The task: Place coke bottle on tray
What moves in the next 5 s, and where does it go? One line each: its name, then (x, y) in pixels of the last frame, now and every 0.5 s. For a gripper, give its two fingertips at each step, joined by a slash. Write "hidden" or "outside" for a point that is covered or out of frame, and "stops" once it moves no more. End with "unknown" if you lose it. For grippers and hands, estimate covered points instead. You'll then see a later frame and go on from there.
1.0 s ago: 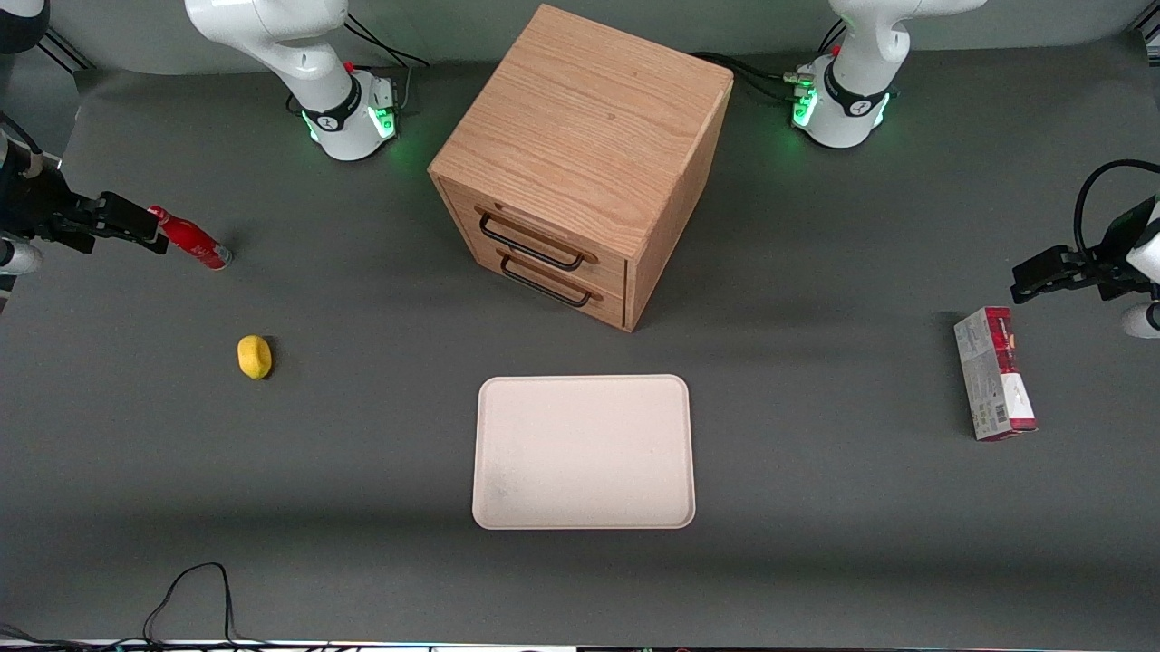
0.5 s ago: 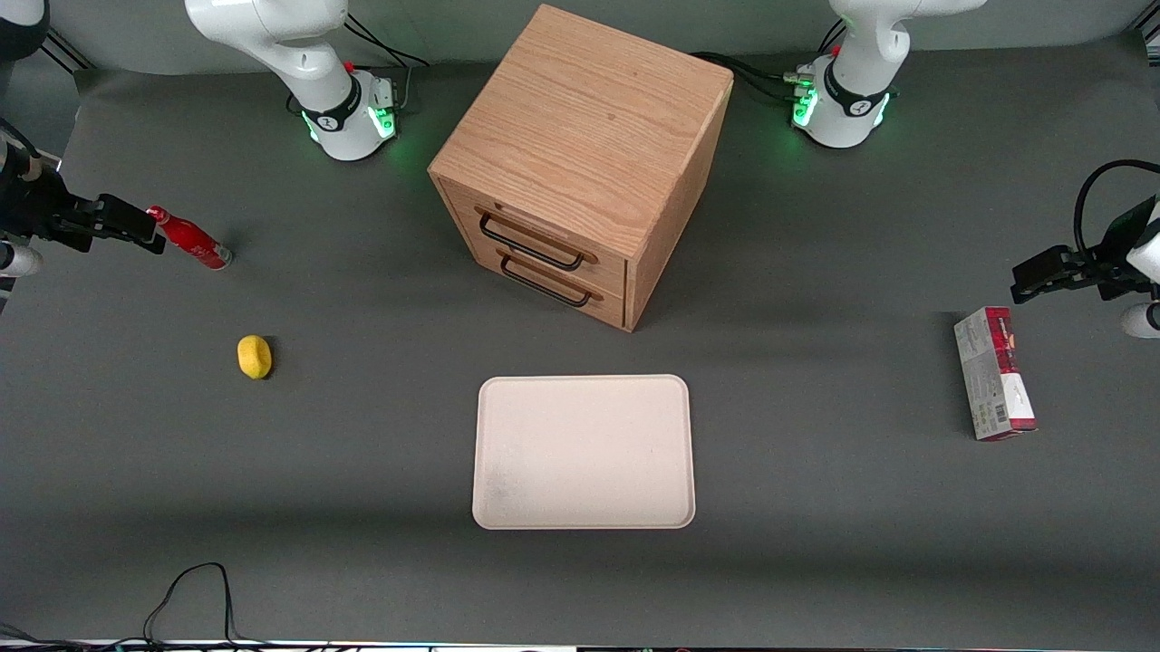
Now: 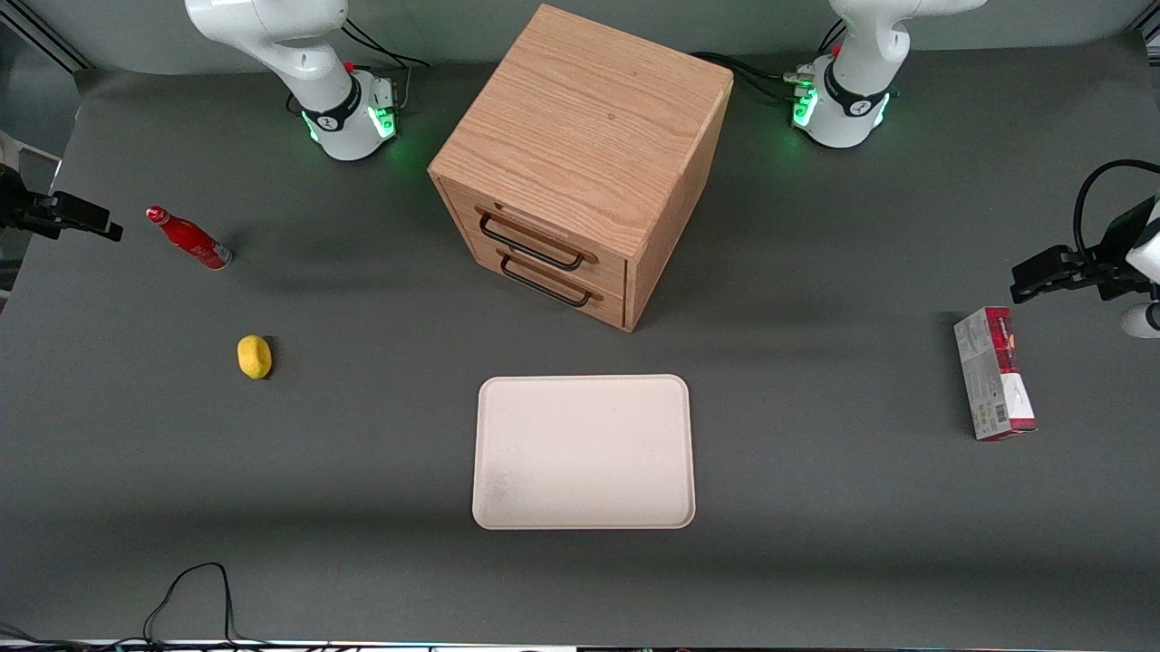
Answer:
red coke bottle: (194, 239) (194, 239) (194, 239) (194, 239) (194, 239) (194, 239) (180, 256) (163, 277) (146, 298) (241, 341) (408, 429)
gripper: (63, 234)/(120, 236) (93, 230)/(144, 231) (129, 224)/(175, 225) (136, 218)/(181, 219) (144, 220)/(180, 220) (156, 222)/(171, 222) (134, 227)/(151, 227) (88, 243)/(108, 244) (87, 277)/(111, 278) (183, 310)/(208, 310) (386, 412)/(408, 414)

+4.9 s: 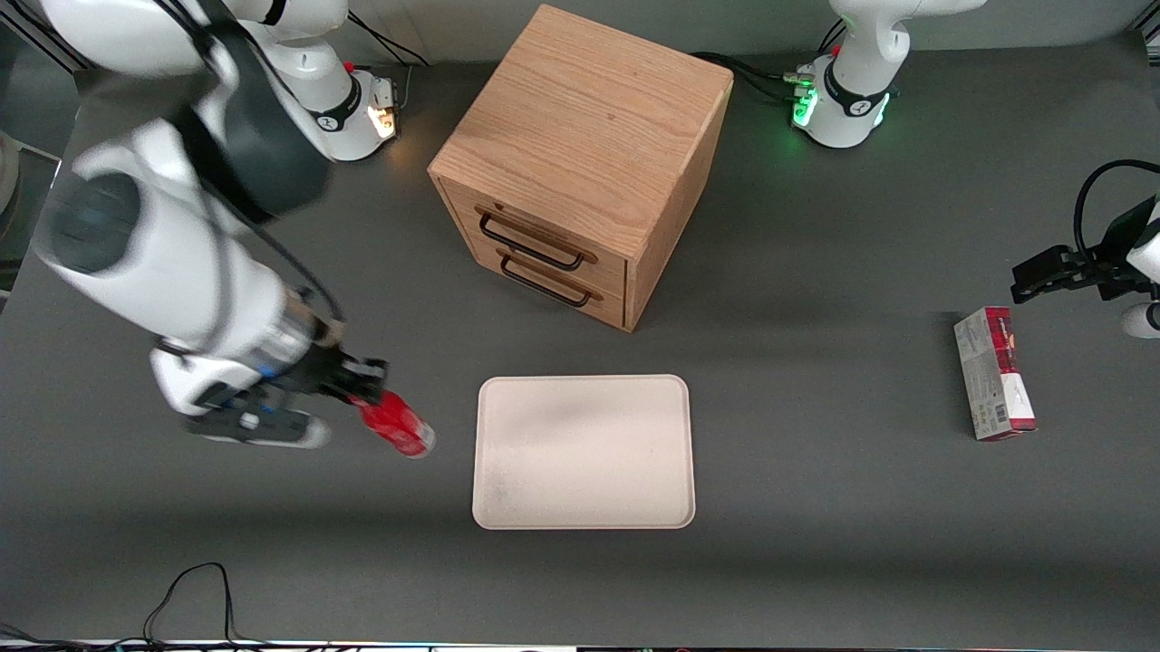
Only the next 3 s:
red coke bottle: (391, 420) (484, 469) (491, 481) stops
gripper: (356, 398)/(378, 399) (455, 449)/(474, 449) (466, 469)/(484, 470) (453, 470)/(496, 470) (425, 471)/(482, 473) (267, 420)/(331, 423) (148, 283)/(212, 290)

